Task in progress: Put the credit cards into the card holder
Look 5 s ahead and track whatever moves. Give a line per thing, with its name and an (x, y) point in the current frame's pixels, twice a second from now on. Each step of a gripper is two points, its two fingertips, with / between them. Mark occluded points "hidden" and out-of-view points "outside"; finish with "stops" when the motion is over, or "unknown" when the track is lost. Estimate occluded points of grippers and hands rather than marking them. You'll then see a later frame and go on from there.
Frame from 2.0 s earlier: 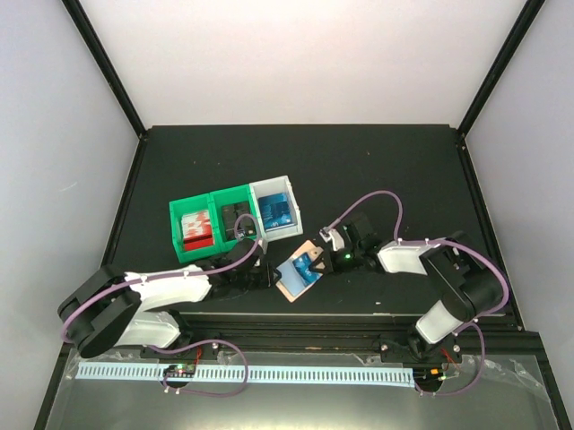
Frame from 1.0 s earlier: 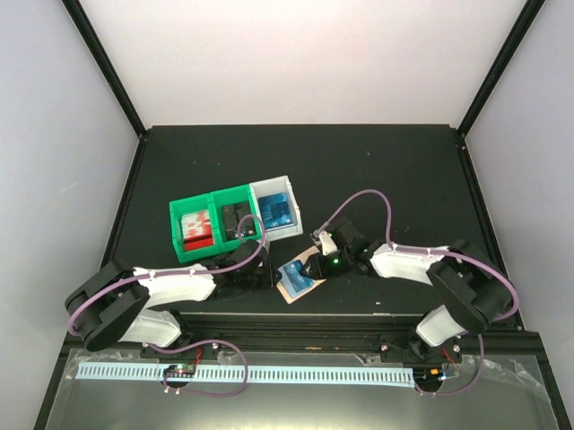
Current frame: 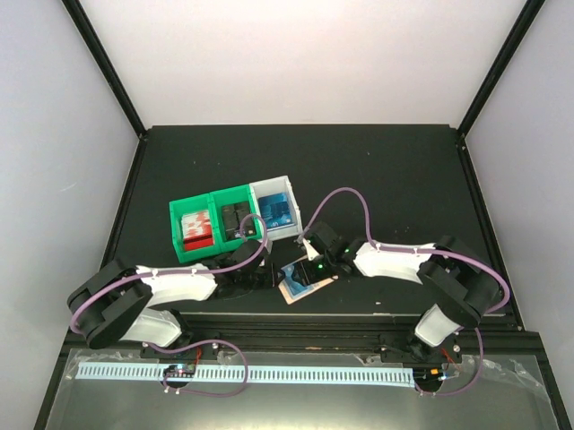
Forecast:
left gripper: (284, 273)/(284, 277) (281, 262)/(280, 269) (261, 253)/(260, 266) (274, 267)/(271, 276) (284, 272)/(282, 278) (290, 274)/(288, 279) (292, 276)/(291, 280) (293, 277)/(292, 280) (294, 276)/(293, 279) (296, 272)/(296, 276) (300, 270)/(300, 274)
right gripper: (291, 274)/(294, 280) (300, 268)/(303, 278) (303, 267)/(307, 279) (302, 269)/(306, 281) (301, 270)/(305, 281) (299, 270)/(304, 282) (299, 270)/(303, 282) (303, 270)/(305, 281) (303, 271)/(306, 282) (303, 274)/(307, 283) (304, 277)/(307, 284)

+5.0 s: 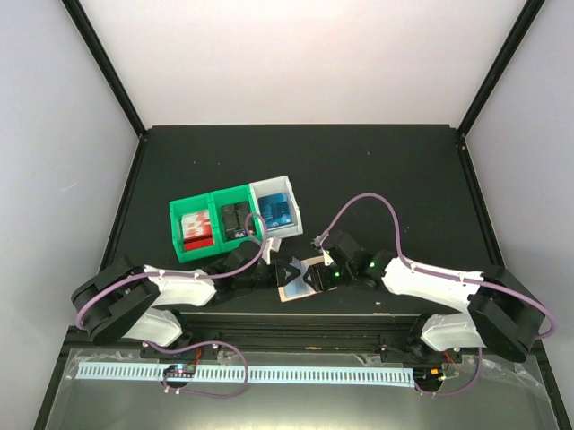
left gripper: (300, 271)/(300, 274) (304, 269)/(304, 273) (300, 271)/(300, 275) (291, 265)/(290, 270) (287, 269)/(286, 274) (282, 273)/(282, 278) (295, 232)/(291, 241) (294, 231)/(288, 240) (290, 224)/(285, 233) stops
right gripper: (304, 276)/(308, 283) (302, 283)/(307, 292) (315, 269)/(319, 283) (308, 267)/(313, 278) (302, 270)/(306, 280) (299, 272)/(302, 281) (308, 261)/(314, 273) (314, 266)/(319, 279) (320, 267)/(323, 279) stops

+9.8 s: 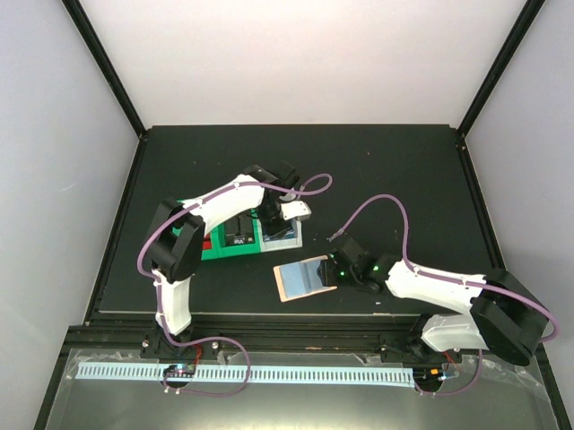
blue credit card: hidden hidden (279, 228) (279, 225) (280, 221) (279, 264) (279, 292) (280, 292) stops
left gripper: (280, 225)/(278, 229) (280, 225)/(278, 229) (280, 226)/(278, 229) (279, 222)/(277, 225) (279, 216)/(276, 220) (264, 245)/(260, 253) (256, 271)/(252, 281) (263, 282)/(260, 290) (269, 287)/(267, 293) stops
right gripper: (317, 268)/(321, 280) (312, 262)/(316, 274) (306, 255)/(310, 268) (306, 252)/(309, 264) (307, 249)/(310, 262) (303, 256)/(306, 268) (297, 268)/(302, 278) (295, 283)/(299, 291) (291, 293)/(293, 300) (284, 295)/(286, 300) (282, 295)/(283, 300)

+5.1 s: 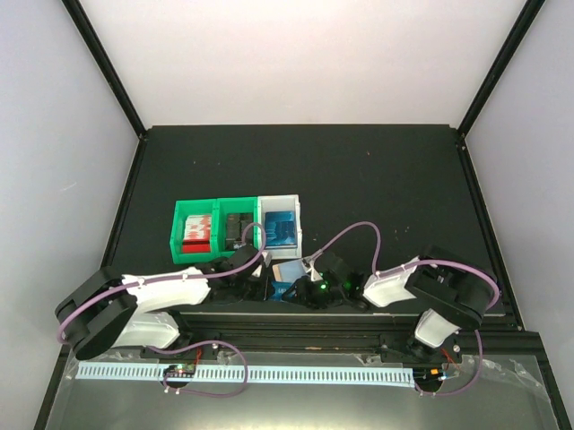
blue credit card: (284, 291) (284, 289) (288, 272) (291, 276) (291, 287) (288, 291) (287, 283) (283, 271) (280, 264) (284, 265) (289, 269)
left gripper: (274, 288)/(272, 294) (273, 288)/(271, 294) (281, 269)/(277, 278) (284, 281)/(280, 287) (286, 293)/(282, 298) (286, 289)/(284, 292) (285, 280)/(283, 283) (280, 270)/(279, 274) (278, 264)/(278, 268) (282, 266)/(282, 270) (288, 269)/(288, 273)
right gripper: (282, 296)/(283, 300) (283, 294)/(285, 299) (295, 278)/(296, 282) (302, 282)/(304, 285) (303, 290)/(305, 294) (302, 292)/(304, 296) (304, 283)/(307, 290) (325, 268)/(327, 280) (319, 272)/(322, 283) stops

